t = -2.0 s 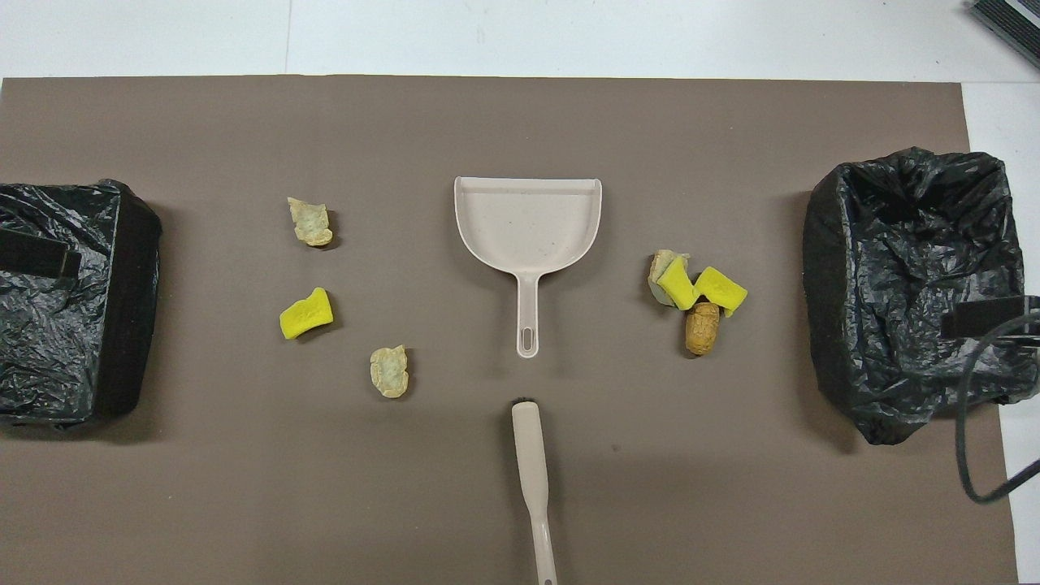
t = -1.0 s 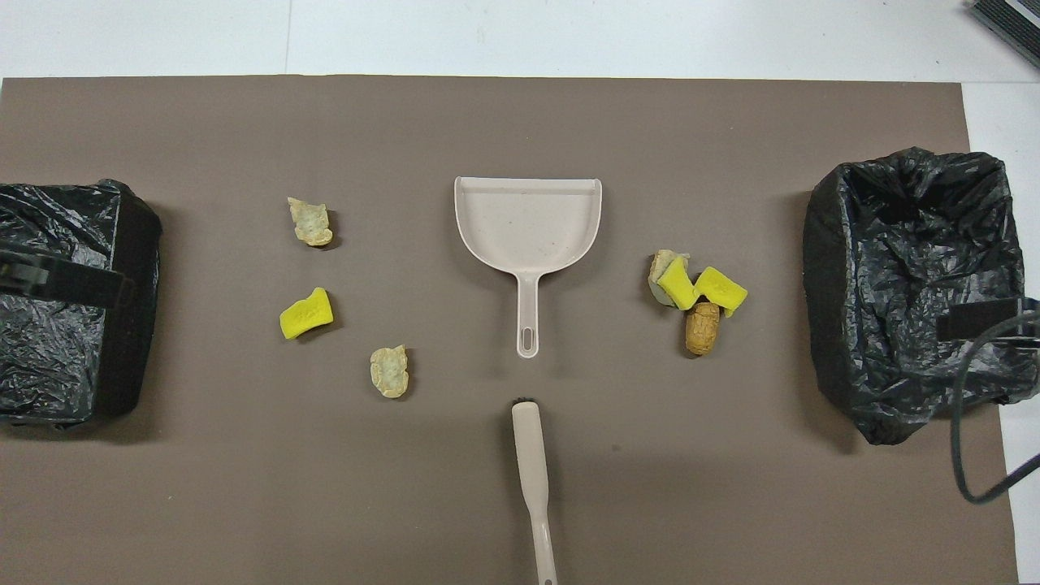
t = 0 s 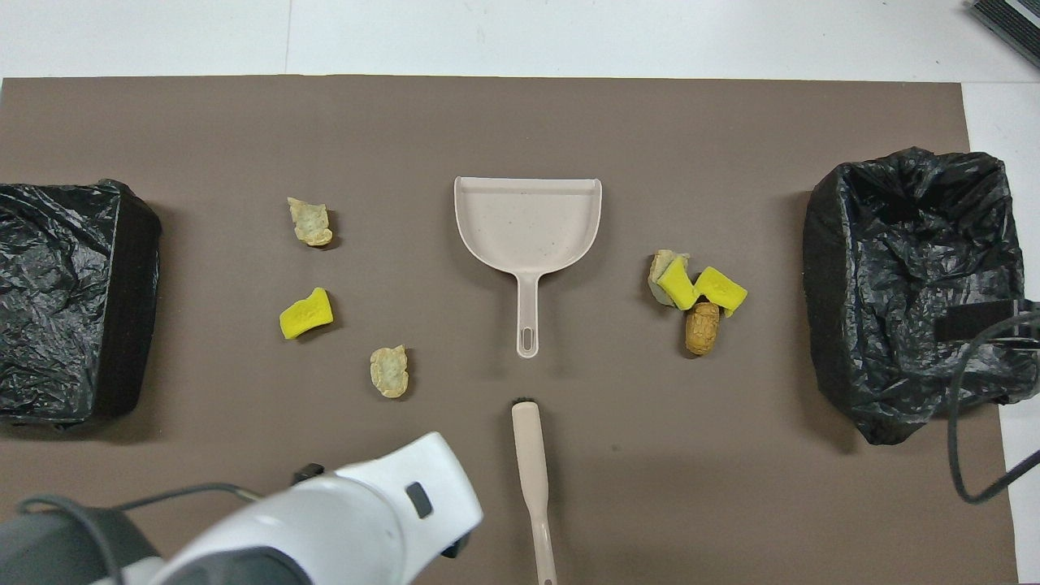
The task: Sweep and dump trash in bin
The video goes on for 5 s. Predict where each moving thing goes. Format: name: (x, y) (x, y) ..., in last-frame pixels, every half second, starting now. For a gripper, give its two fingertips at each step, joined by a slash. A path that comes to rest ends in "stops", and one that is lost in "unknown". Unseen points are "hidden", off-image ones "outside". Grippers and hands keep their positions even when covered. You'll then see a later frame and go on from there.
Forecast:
beige dustpan: (526, 244) (526, 244) (526, 244) (526, 244) (526, 244) (526, 244) (526, 244) (526, 244) (513, 232) (518, 240) (528, 288)
beige hand brush: (535, 496) (535, 496) (535, 496) (535, 496) (534, 495) (523, 492) (441, 453) (348, 370) (300, 307) (265, 259) (251, 247)
robot's left gripper: (439, 503)/(354, 478) (516, 529)/(438, 513) (567, 519)/(501, 509) (569, 553)/(507, 542) (555, 551)/(528, 547) (525, 551)/(507, 549) (437, 515)/(417, 510) (341, 433)/(322, 428) (269, 349)/(251, 341) (242, 303)/(225, 293) (220, 284)/(205, 274)
robot's right gripper: outside/(943, 329) (1007, 337)/(911, 333) (859, 278)/(776, 278) (719, 284)/(646, 282) (617, 276)/(551, 268) (569, 287)/(506, 278) (560, 306)/(503, 300) (538, 318)/(511, 316) (537, 313)/(517, 315) (602, 305)/(587, 320) (621, 324)/(612, 343)

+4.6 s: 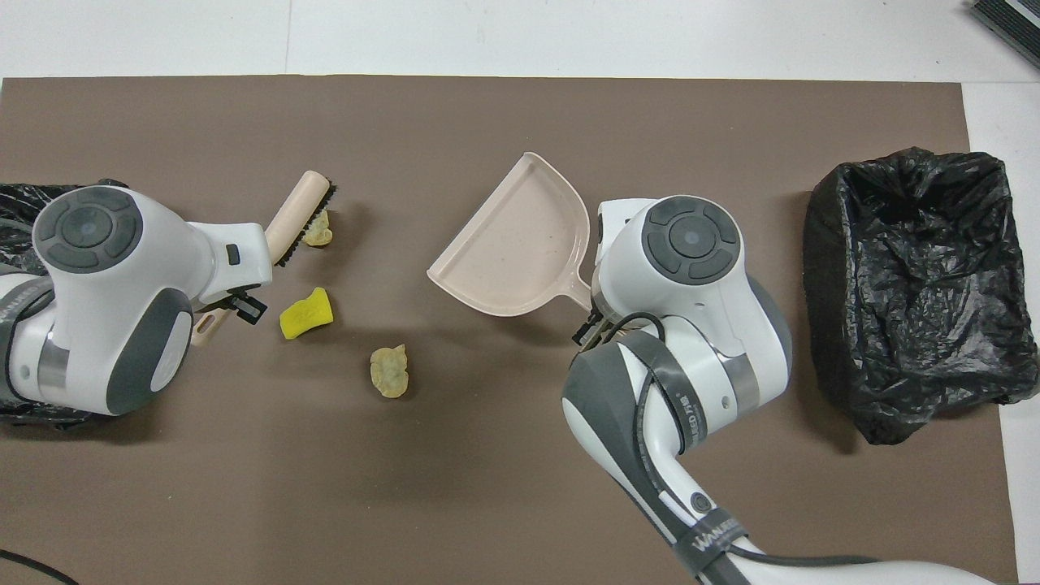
beige dustpan: (523, 245) (529, 298) (531, 310) stops
beige hand brush: (262, 253) (248, 246) (260, 258) (315, 283) (322, 301) (275, 334) (264, 356) (320, 377) (359, 398) (367, 400) (367, 400)
pale crumpled food scrap: (310, 221) (310, 221) (314, 226) (371, 257) (400, 274) stops
yellow sponge piece: (306, 314) (306, 314) (306, 314) (315, 317) (319, 320) (316, 319) (297, 315) (347, 337) (380, 352) (388, 354) (388, 354)
small striped bread piece: (388, 370) (388, 370) (388, 370) (388, 370) (388, 370) (388, 370) (388, 370) (392, 372) (412, 381) stops
robot's left gripper: (238, 297)/(222, 287) (218, 285)/(203, 274) (231, 296)/(217, 285) (293, 323)/(281, 310) (286, 348)/(272, 335) (256, 376)/(237, 371) (266, 397)/(247, 397) (323, 417)/(305, 417) (376, 440)/(358, 443) stops
robot's right gripper: (610, 305)/(597, 322) (624, 331)/(616, 350) (628, 342)/(620, 362) stops

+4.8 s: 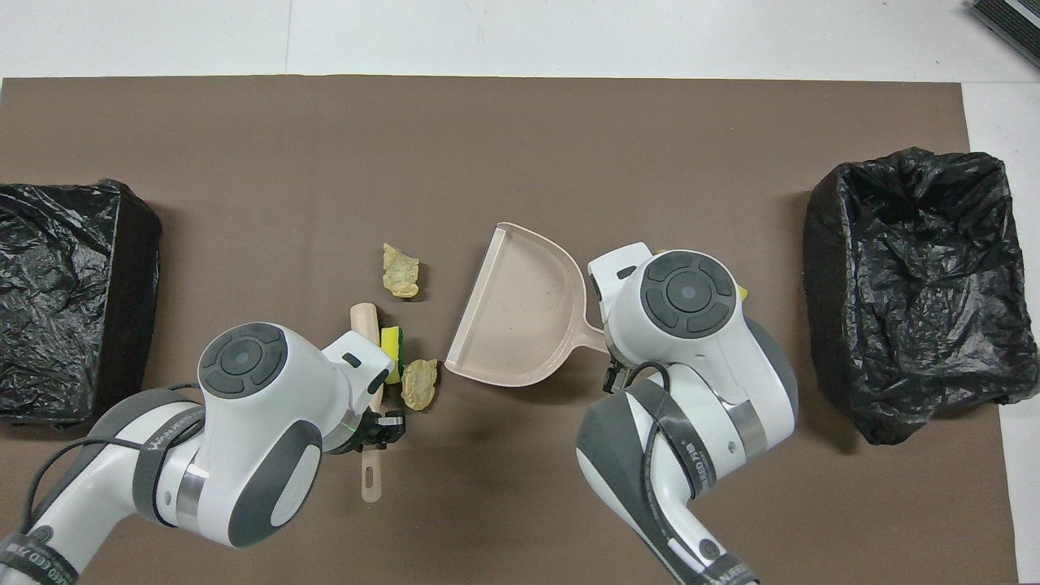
beige dustpan: (530, 310) (529, 311) (524, 312) (526, 333) (533, 349) stops
beige hand brush: (367, 400) (367, 400) (367, 400) (367, 399) (373, 399) (431, 414) (474, 390) (425, 324) (356, 294) (378, 320) (428, 346)
pale crumpled food scrap: (400, 271) (400, 271) (400, 271) (400, 271) (400, 271) (400, 271) (400, 271) (400, 271) (400, 271) (431, 295) (474, 324)
yellow sponge piece: (388, 354) (388, 354) (389, 354) (408, 358) (416, 360) (466, 362) (509, 374) (523, 383) stops
small striped bread piece: (419, 384) (419, 384) (419, 384) (430, 397) (438, 407) hidden hidden (478, 392) stops
robot's left gripper: (380, 438)/(362, 441) (380, 438)/(362, 440) (380, 437)/(362, 440) (381, 436)/(363, 439) (381, 436)/(363, 439) (441, 459)/(423, 460) (511, 439)/(492, 439) (437, 370)/(418, 372) (331, 322)/(313, 319) (362, 359)/(346, 353) (443, 411)/(427, 405)
robot's right gripper: (626, 340)/(619, 360) (626, 340)/(619, 360) (623, 342)/(615, 362) (606, 355)/(600, 375) (627, 363)/(623, 383) stops

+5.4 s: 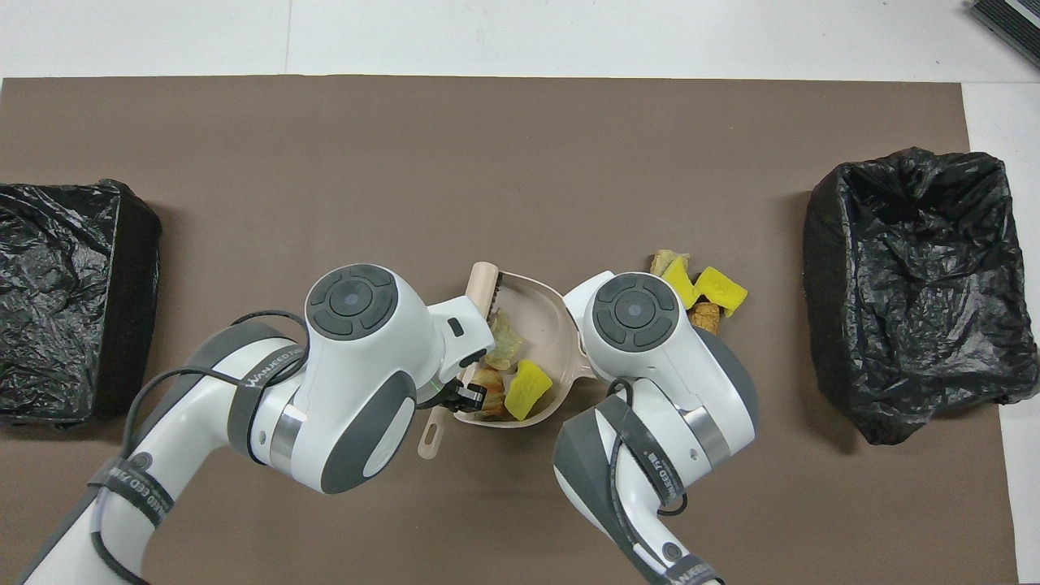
beige dustpan: (533, 351) (533, 351) (533, 351) (533, 351) (541, 344) (571, 325) (675, 288) (858, 254) (950, 257) (1008, 266) (1023, 270)
beige hand brush: (458, 357) (438, 353) (427, 367) (434, 389) (451, 425) (458, 441) (487, 485) (503, 512) stops
pale crumpled food scrap: (502, 340) (499, 340) (499, 340) (499, 340) (504, 332) (537, 310) (636, 272) (814, 237) (887, 242) (922, 250) (924, 249)
yellow sponge piece: (526, 388) (526, 388) (526, 388) (526, 388) (532, 382) (564, 365) (661, 333) (836, 302) (916, 301) (956, 307) (947, 315)
small striped bread piece: (488, 393) (488, 393) (488, 393) (488, 393) (491, 385) (519, 365) (611, 330) (780, 296) (844, 289) (873, 288) (874, 288)
robot's left gripper: (454, 401)/(436, 396) (447, 395)/(429, 393) (429, 407)/(410, 406) (445, 432)/(426, 433) (459, 470)/(440, 471) (468, 490)/(449, 492) (498, 536)/(480, 538) (518, 569)/(500, 571) (516, 568)/(498, 570) (526, 553)/(491, 555) (528, 452)/(460, 451)
robot's right gripper: (624, 364)/(620, 384) (624, 364)/(620, 384) (624, 364)/(620, 384) (624, 364)/(620, 384) (627, 361)/(622, 381) (670, 345)/(664, 366) (778, 323)/(770, 345) (976, 301)/(967, 323) outside outside outside

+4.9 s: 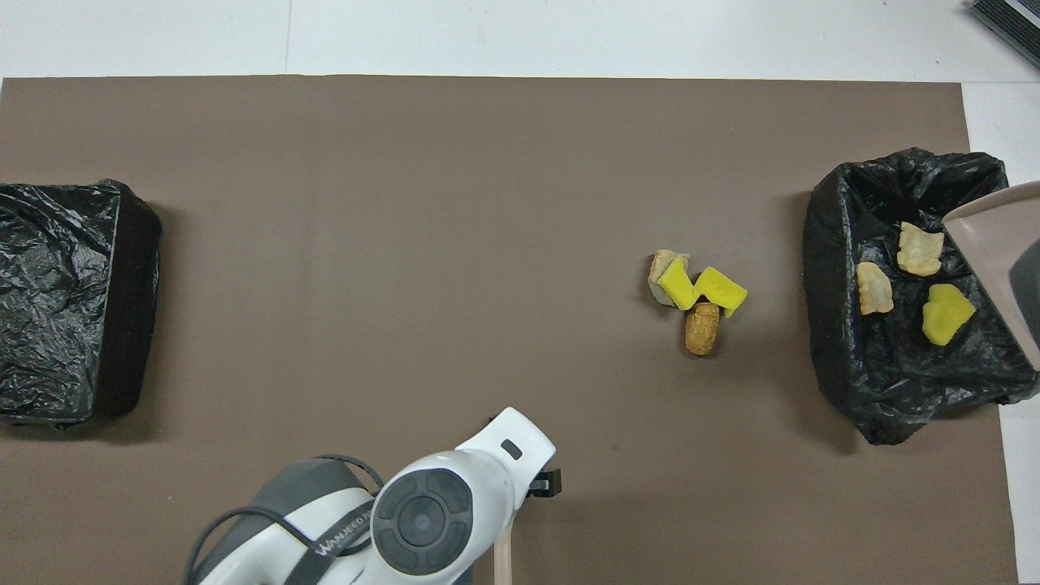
beige dustpan: (1027, 273) (1001, 253) (851, 201) (675, 192) (574, 220) (505, 244) (505, 253) stops
robot's left gripper: (536, 473)/(470, 476) (437, 372)/(364, 356) (242, 306)/(159, 276) (109, 271)/(13, 247) (104, 247)/(7, 223) (57, 242)/outside (53, 247)/outside (75, 281)/outside (76, 290)/outside (159, 283)/(58, 261) (382, 297)/(300, 279)
robot's right gripper: outside outside (986, 227)/(975, 252) (732, 278)/(711, 292) (571, 307)/(548, 311) (522, 327)/(502, 329) (533, 326)/(488, 328) (605, 294)/(539, 298) (604, 364)/(533, 366) (577, 518)/(507, 518) (545, 577)/(479, 576)

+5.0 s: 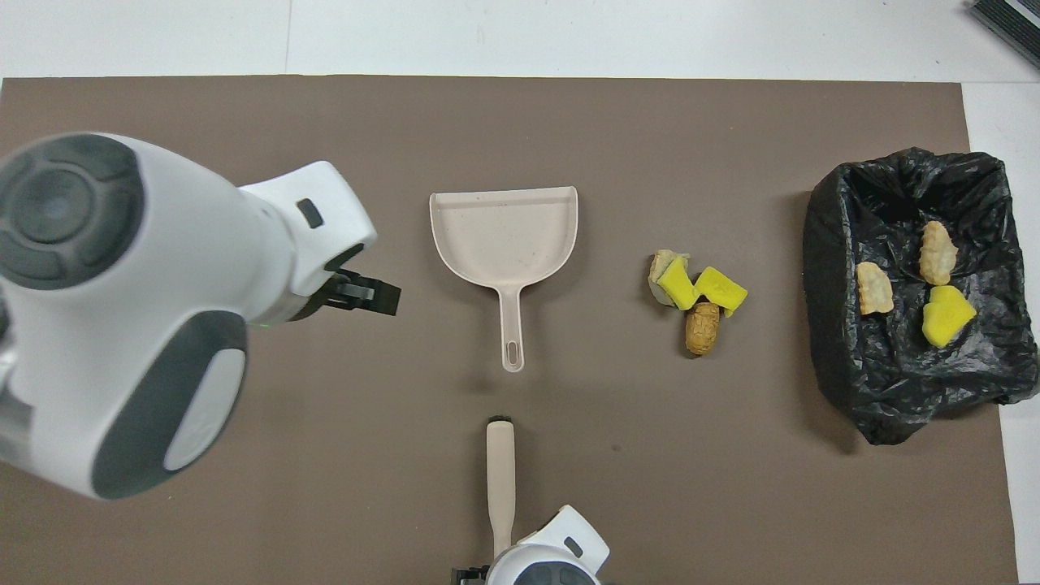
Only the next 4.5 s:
beige dustpan: (505, 253) (505, 253) (505, 253) (505, 253) (516, 245) (520, 231) (520, 251) (528, 295) (538, 319) (535, 330)
beige hand brush: (501, 507) (501, 507) (505, 511) (518, 514) (563, 488) (641, 421) (723, 313) (758, 304) (743, 317) (667, 333)
pale food scrap: (666, 275) (666, 275) (666, 275) (666, 275) (666, 275) (666, 275) (666, 275) (666, 275) (661, 275) (615, 275)
yellow sponge piece: (678, 284) (678, 284) (678, 284) (678, 284) (678, 284) (678, 284) (678, 284) (678, 284) (672, 284) (620, 283)
yellow sponge piece: (721, 291) (721, 291) (721, 291) (721, 291) (721, 291) (721, 291) (721, 291) (721, 291) (712, 292) (658, 299)
brown bread roll: (702, 328) (702, 328) (702, 328) (702, 328) (702, 328) (702, 328) (702, 328) (702, 328) (693, 331) (658, 339)
robot's left gripper: (374, 296)/(292, 278) (513, 318)/(445, 310) (540, 318)/(479, 314) (526, 319)/(491, 316) (517, 316)/(496, 313) (496, 307)/(476, 298) (467, 310)/(452, 294) (459, 335)/(450, 316) (470, 363)/(462, 343) (462, 373)/(454, 353)
robot's right gripper: (545, 576)/(479, 575) (538, 571)/(474, 571) (535, 583)/(494, 583) outside (567, 568)/(548, 567) (653, 489)/(632, 488) (743, 373)/(722, 374) (793, 359)/(773, 363) (770, 375)/(751, 379) (688, 384)/(670, 387)

